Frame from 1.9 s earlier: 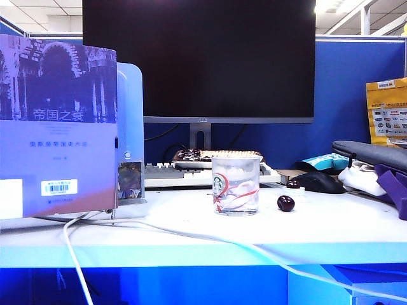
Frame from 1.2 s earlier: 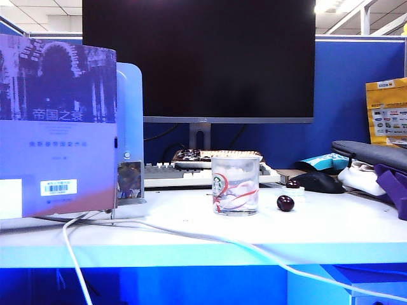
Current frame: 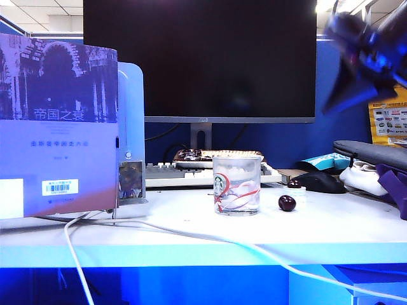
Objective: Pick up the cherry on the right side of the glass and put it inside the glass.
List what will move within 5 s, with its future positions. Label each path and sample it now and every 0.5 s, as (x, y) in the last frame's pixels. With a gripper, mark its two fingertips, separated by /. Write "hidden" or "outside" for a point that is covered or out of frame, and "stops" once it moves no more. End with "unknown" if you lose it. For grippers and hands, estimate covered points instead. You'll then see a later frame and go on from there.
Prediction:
dark red cherry: (287, 203) (287, 203) (287, 203) (288, 203) (288, 203) (288, 203) (288, 203) (288, 201) (285, 188) (283, 173) (273, 133)
robot's right gripper: (324, 111)/(326, 112) (307, 140)/(310, 141) (299, 168)/(304, 170) (281, 174)/(309, 184) (275, 184)/(301, 194) (274, 192)/(301, 201) (271, 193)/(297, 201) (276, 199)/(298, 206) (280, 200)/(295, 204) (273, 169)/(287, 174) (263, 127)/(276, 133)

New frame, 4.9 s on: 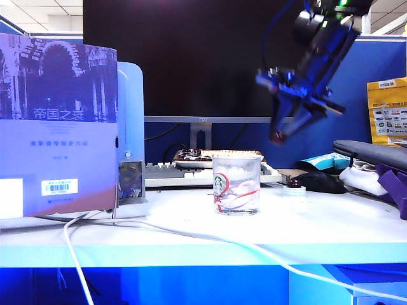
dark red cherry: (277, 137) (250, 115) (231, 136) (238, 149) (245, 196) (240, 198) stops
robot's right gripper: (269, 136)/(283, 141) (243, 106)/(254, 116) (223, 131)/(235, 139) (224, 134)/(241, 145) (235, 131)/(236, 132) outside outside outside outside outside outside

